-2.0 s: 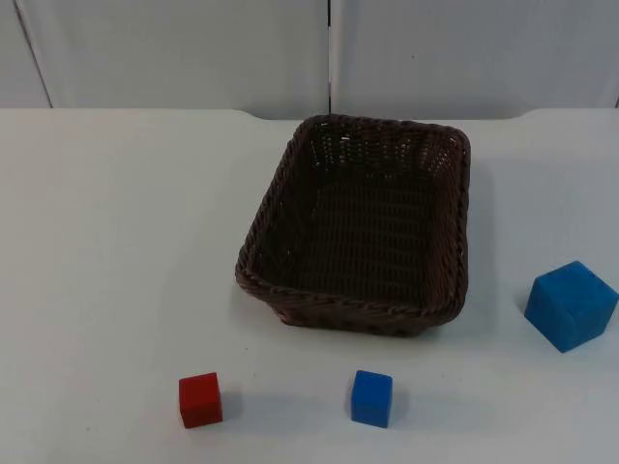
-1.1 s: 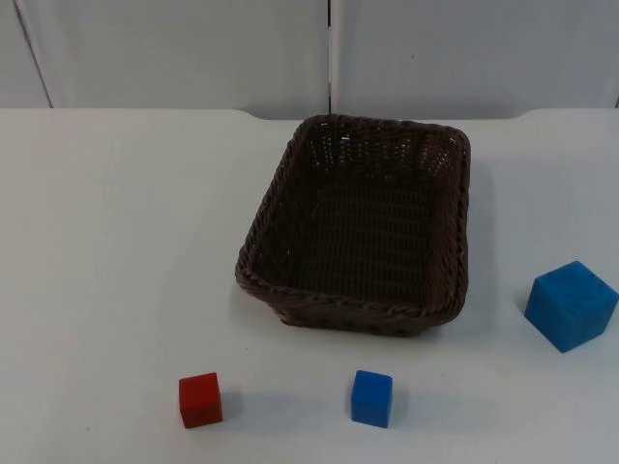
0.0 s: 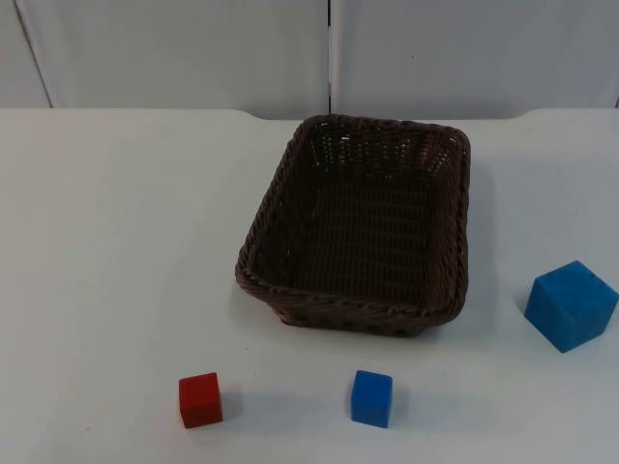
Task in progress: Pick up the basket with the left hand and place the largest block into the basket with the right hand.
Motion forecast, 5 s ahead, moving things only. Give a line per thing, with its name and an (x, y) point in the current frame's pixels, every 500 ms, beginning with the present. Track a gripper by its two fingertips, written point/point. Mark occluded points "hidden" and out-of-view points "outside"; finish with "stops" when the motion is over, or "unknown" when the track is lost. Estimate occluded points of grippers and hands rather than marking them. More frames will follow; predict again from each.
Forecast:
robot's left gripper: outside outside outside outside outside outside outside/(21, 83) outside/(57, 91) (42, 88)/(138, 70) (134, 101)/(220, 92) (171, 149)/(246, 142)

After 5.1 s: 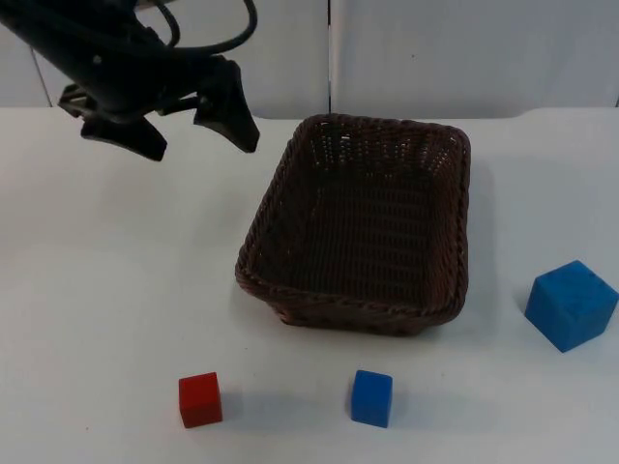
dark brown wicker basket: (359, 226) (359, 226) (359, 226) (359, 226) (357, 228) (349, 224) (345, 168) (321, 130) (291, 167) (215, 243) (190, 282)
robot's left gripper: (177, 153)/(251, 145) (241, 158)/(312, 158) (250, 185)/(319, 185) (248, 226)/(315, 227) (253, 231)/(309, 232) (282, 236)/(292, 235) (274, 153)/(284, 151) (250, 133)/(261, 130) (213, 166)/(225, 162) (113, 239)/(125, 233) (93, 308)/(107, 303)

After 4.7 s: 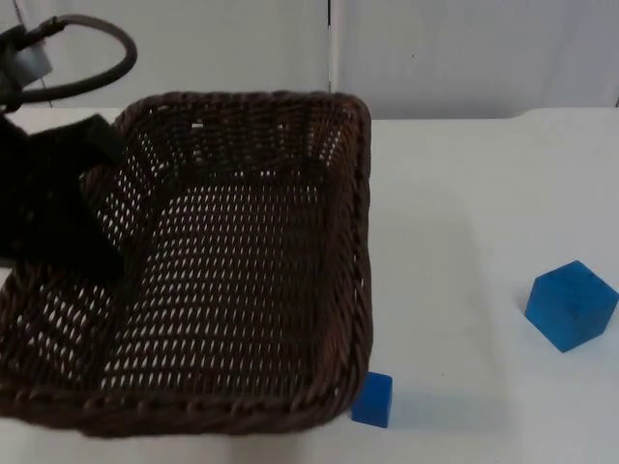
dark brown wicker basket: (193, 272) (187, 288) (182, 302) stops
robot's left gripper: (105, 278)/(118, 272) (92, 309)/(106, 304) stops
robot's right gripper: outside outside outside outside outside outside outside outside outside (585, 255)/outside (538, 273)/(615, 250)

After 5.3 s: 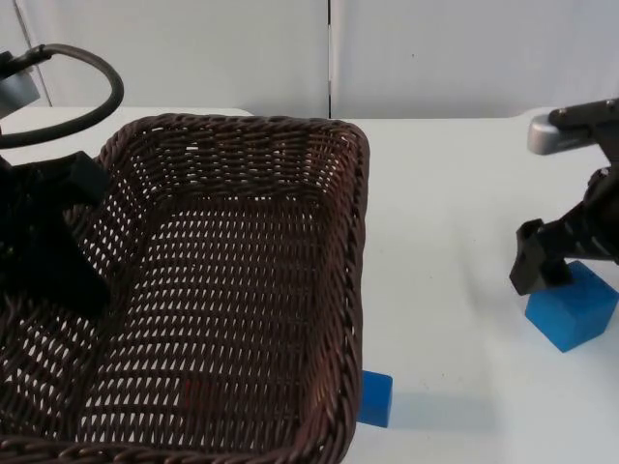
large blue block: (572, 305) (572, 305) (588, 221) (605, 137) (617, 70) (616, 63) (486, 42) (358, 74) (289, 146) (234, 203) (233, 201)
robot's right gripper: (527, 293)/(601, 270) (531, 301)/(589, 285) (549, 297)/(589, 287) (607, 99)/outside outside outside outside (211, 58)/(259, 35) (207, 125)/(251, 98) (197, 132)/(262, 93) outside

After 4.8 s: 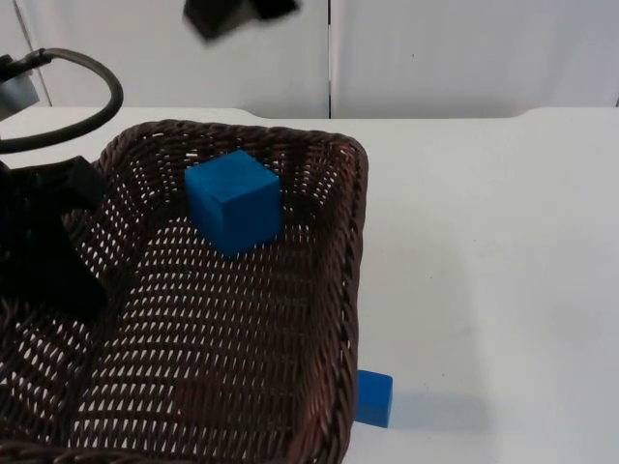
dark brown wicker basket: (175, 312) (175, 312) (175, 312) (192, 289) (210, 265) (235, 244) (260, 222) (280, 207) (279, 218) (279, 225) (279, 225)
large blue block: (233, 202) (232, 200) (233, 201) (239, 187) (247, 173) (263, 162) (278, 152) (290, 147) (285, 166) (282, 177) (282, 177)
robot's left gripper: (86, 313)/(100, 309) (86, 312)/(100, 308) (86, 313)/(100, 308) (86, 304)/(100, 299) (122, 265)/(134, 261) (181, 230)/(191, 225) (210, 237)/(219, 232) (213, 226)/(221, 221) (210, 225)/(225, 217) (194, 227)/(237, 202) (144, 181)/(189, 160)
robot's right gripper: (217, 12)/outside outside outside outside outside outside outside outside outside stops

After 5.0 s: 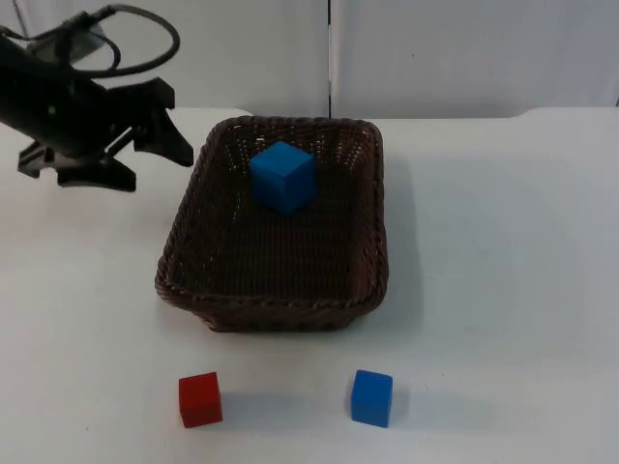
robot's left gripper: (144, 181)/(189, 160) (112, 173)/(163, 152) (62, 133)/(122, 112) (28, 42)/(95, 27) outside outside outside outside outside outside outside

